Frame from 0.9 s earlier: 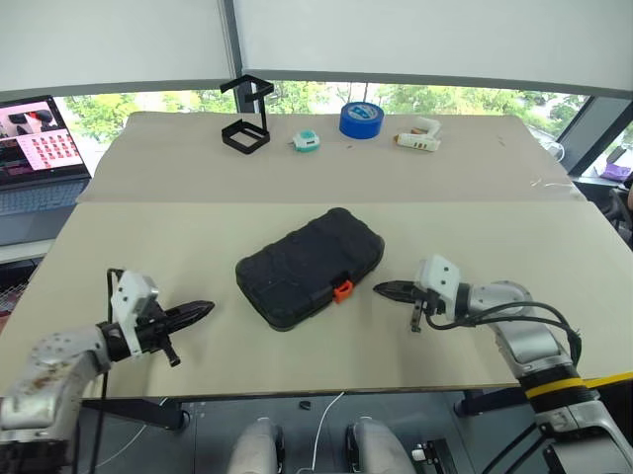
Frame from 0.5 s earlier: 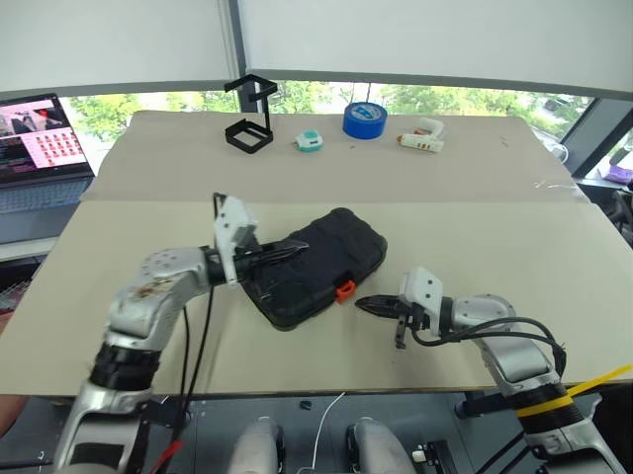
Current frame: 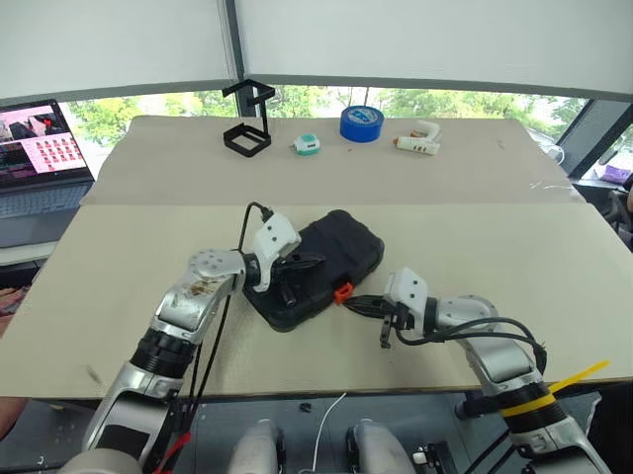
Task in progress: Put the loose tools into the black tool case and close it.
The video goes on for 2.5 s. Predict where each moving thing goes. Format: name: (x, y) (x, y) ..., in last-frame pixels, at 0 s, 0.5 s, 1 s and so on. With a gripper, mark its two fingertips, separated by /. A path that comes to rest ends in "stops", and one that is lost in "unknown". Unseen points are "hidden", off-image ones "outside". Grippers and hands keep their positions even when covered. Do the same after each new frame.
orange tool case latch: (343, 293) (337, 290) (335, 290) (332, 289) (328, 289) (326, 289)
left gripper: (325, 259)/(323, 262) (321, 262)/(319, 264) (319, 263)/(317, 265) (316, 264)/(315, 266) (310, 276)/(308, 279) (286, 288)/(284, 291)
right gripper: (342, 302)/(343, 304) (334, 296)/(335, 299) (332, 297)/(333, 300) (329, 298)/(330, 301) (343, 289)/(341, 298) (372, 285)/(366, 304)

